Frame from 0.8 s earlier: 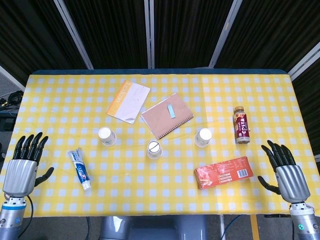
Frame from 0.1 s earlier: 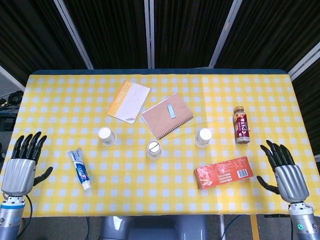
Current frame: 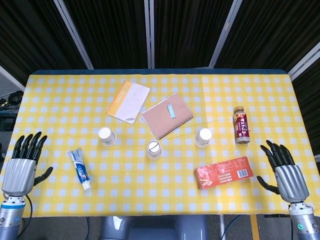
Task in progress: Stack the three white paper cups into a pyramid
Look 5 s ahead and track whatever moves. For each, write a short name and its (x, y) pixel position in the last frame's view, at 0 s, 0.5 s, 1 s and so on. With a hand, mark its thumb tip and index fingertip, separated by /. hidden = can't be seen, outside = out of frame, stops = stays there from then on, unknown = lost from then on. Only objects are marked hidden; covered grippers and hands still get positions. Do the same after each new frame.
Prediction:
white paper cup: (107, 136) (107, 136) (107, 136) (107, 136) (107, 136) (107, 137) (126, 143) (142, 149) (144, 148) stops
left robot hand: (52, 167)/(46, 136) (54, 167)/(49, 136) (70, 147)/(72, 123) (87, 136)/(94, 116) (98, 139)/(105, 119) (100, 139)/(107, 121) (118, 143)/(126, 128) (135, 149)/(145, 134) (135, 151)/(149, 127) (103, 148)/(112, 120) (67, 155)/(67, 125)
right robot hand: (258, 176)/(261, 145) (257, 178)/(259, 147) (257, 178)/(260, 146) (258, 177)/(262, 146) (259, 177)/(263, 145) (259, 177)/(263, 145) (259, 177)/(264, 145) (262, 176)/(267, 145) (261, 176)/(267, 145) (257, 177)/(260, 146) (237, 170)/(235, 141)

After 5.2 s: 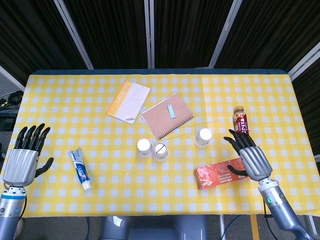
white paper cup: (203, 137) (203, 137) (203, 137) (203, 137) (201, 138) (195, 135) (182, 133) (161, 138) (151, 144) stops
right robot hand: (228, 166)/(224, 138) (212, 152)/(208, 128) (208, 146)/(204, 126) (208, 144)/(205, 123) (207, 142)/(204, 124) (202, 139)/(198, 124) (189, 138)/(184, 123) (169, 143)/(162, 128) (159, 149)/(152, 133) (157, 151)/(150, 135) (159, 152)/(151, 132)

